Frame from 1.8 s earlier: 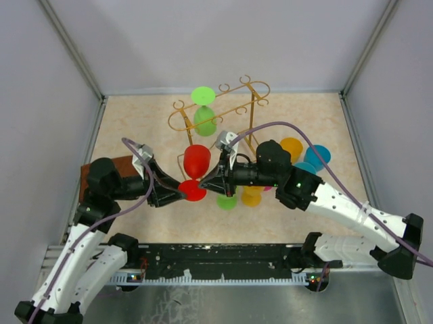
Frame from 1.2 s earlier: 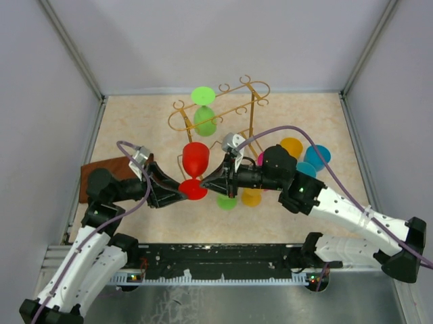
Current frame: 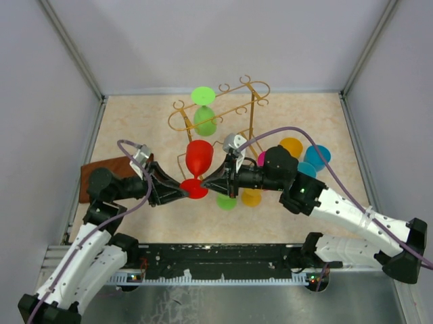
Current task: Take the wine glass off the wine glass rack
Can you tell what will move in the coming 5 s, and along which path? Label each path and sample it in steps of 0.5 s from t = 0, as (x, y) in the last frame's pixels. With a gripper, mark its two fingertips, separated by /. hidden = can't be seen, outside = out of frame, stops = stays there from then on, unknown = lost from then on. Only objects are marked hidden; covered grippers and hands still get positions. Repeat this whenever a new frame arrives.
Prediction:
red plastic wine glass: (198, 166) (199, 167) (202, 175) (204, 181) (205, 184) (207, 188) (212, 195) (213, 193) (213, 192) (214, 189) (214, 186)
robot's left gripper: (189, 189)/(189, 192) (191, 192)/(191, 192) (189, 203)/(189, 203) (188, 211)/(188, 211) (186, 215)/(186, 215) (184, 219)/(184, 219) (183, 223)/(183, 223) (185, 218)/(184, 221) (187, 205)/(186, 215) (185, 197)/(185, 217) (180, 188)/(183, 212)
robot's right gripper: (200, 183)/(200, 183) (201, 183)/(201, 183) (205, 182)/(214, 162) (226, 153)/(238, 145) (218, 170)/(220, 160) (222, 184)/(219, 175) (224, 191)/(224, 191) (225, 191)/(225, 190) (225, 188)/(225, 188) stops

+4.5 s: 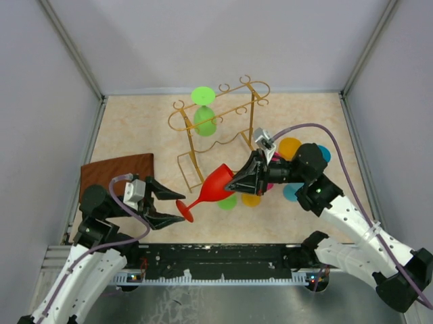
red plastic wine glass: (214, 188) (214, 186) (211, 202) (204, 206) (214, 221) (249, 218) (258, 211) (260, 212) stops
robot's left gripper: (185, 197)/(185, 217) (180, 186)/(183, 210) (154, 163)/(172, 175) (132, 164)/(153, 165) (128, 166)/(150, 165) (130, 167)/(152, 167) (133, 166)/(155, 166) (133, 165)/(155, 166) (135, 165)/(157, 166) (138, 165)/(160, 166) (141, 165)/(162, 167)
robot's right gripper: (224, 186)/(224, 185) (222, 186)/(222, 186) (213, 205)/(213, 205) (203, 212)/(203, 211) (212, 229)/(212, 229) (246, 220)/(247, 220) (253, 210)/(253, 209) (250, 214)/(253, 211) (247, 210)/(252, 206) (237, 196)/(243, 190) (222, 159)/(239, 146)

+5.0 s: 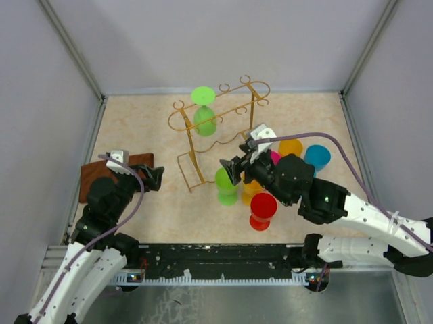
green plastic wine glass: (204, 112) (204, 112) (204, 112) (204, 112) (201, 113) (201, 113) (202, 112) (202, 107) (203, 101) (203, 95) (208, 91)
robot's right gripper: (222, 158)/(239, 145) (223, 99)/(246, 96) (208, 90)/(221, 91) (207, 91)/(216, 92) (206, 92)/(212, 93) (206, 91)/(214, 91) (204, 94)/(208, 94) (205, 93)/(205, 93) (206, 87)/(207, 87) (202, 83)/(202, 83) (202, 76)/(202, 76)

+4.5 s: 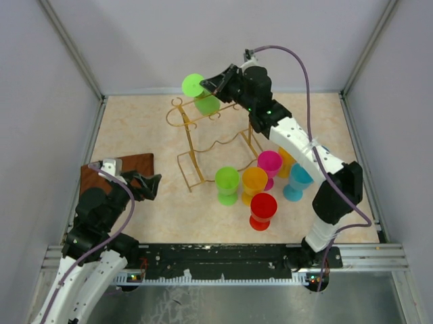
green plastic wine glass: (203, 95) (208, 91) (213, 87) (217, 100) (217, 143) (213, 174) (199, 177) (200, 169) (198, 169) (195, 172) (194, 173)
robot's left gripper: (137, 171)/(159, 174) (138, 171)/(160, 174) (137, 170)/(159, 172) (144, 165)/(164, 170) (148, 163)/(166, 170) (148, 163)/(166, 170) (150, 164)/(166, 176) (174, 176)/(180, 194) (187, 184)/(188, 193) (189, 184)/(190, 188) (192, 187)/(192, 190)
robot's right gripper: (202, 83)/(202, 83) (202, 76)/(202, 76) (211, 72)/(211, 72) (229, 104)/(229, 104) (243, 159)/(243, 158) (228, 185)/(228, 184) (207, 178)/(207, 178) (205, 171)/(205, 171) (204, 171)/(204, 171) (201, 174)/(201, 174) (199, 176)/(199, 176)

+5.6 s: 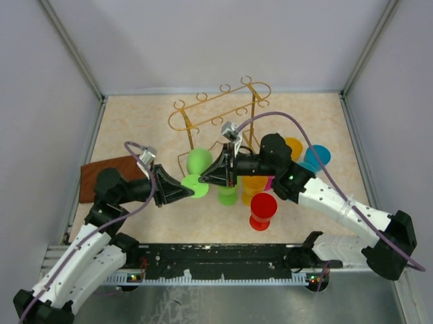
green plastic wine glass: (198, 171) (196, 176) (199, 184) (199, 187) (200, 191) (203, 195) (202, 196) (206, 197) (210, 198) (215, 201) (222, 205)
robot's left gripper: (194, 192)/(194, 192) (188, 205)/(188, 205) (186, 216)/(186, 216) (185, 220)/(185, 220) (183, 224)/(183, 224) (181, 228)/(181, 228) (183, 218)/(182, 228) (182, 203)/(181, 226) (177, 191)/(181, 213) (160, 170)/(174, 185) (157, 170)/(172, 183)
robot's right gripper: (199, 178)/(199, 177) (212, 166)/(220, 153) (215, 161)/(218, 152) (212, 171)/(211, 163) (211, 179)/(210, 173) (213, 183)/(213, 183) (213, 184)/(213, 183) (212, 183)/(212, 183) (212, 194)/(212, 193) (216, 202)/(216, 201) (220, 217)/(220, 217)

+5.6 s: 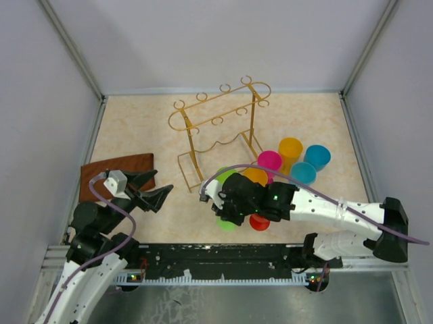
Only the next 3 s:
robot's left gripper: (157, 170)/(172, 184) (157, 170)/(172, 184) (159, 171)/(174, 184) (156, 167)/(175, 178) (143, 155)/(166, 158) (132, 149)/(156, 148) (92, 139)/(117, 129)
robot's right gripper: (222, 218)/(222, 217) (227, 217)/(227, 216) (217, 211)/(221, 196) (224, 172)/(245, 145) (277, 129)/(307, 126) (282, 129)/(311, 129) (286, 127)/(316, 123)

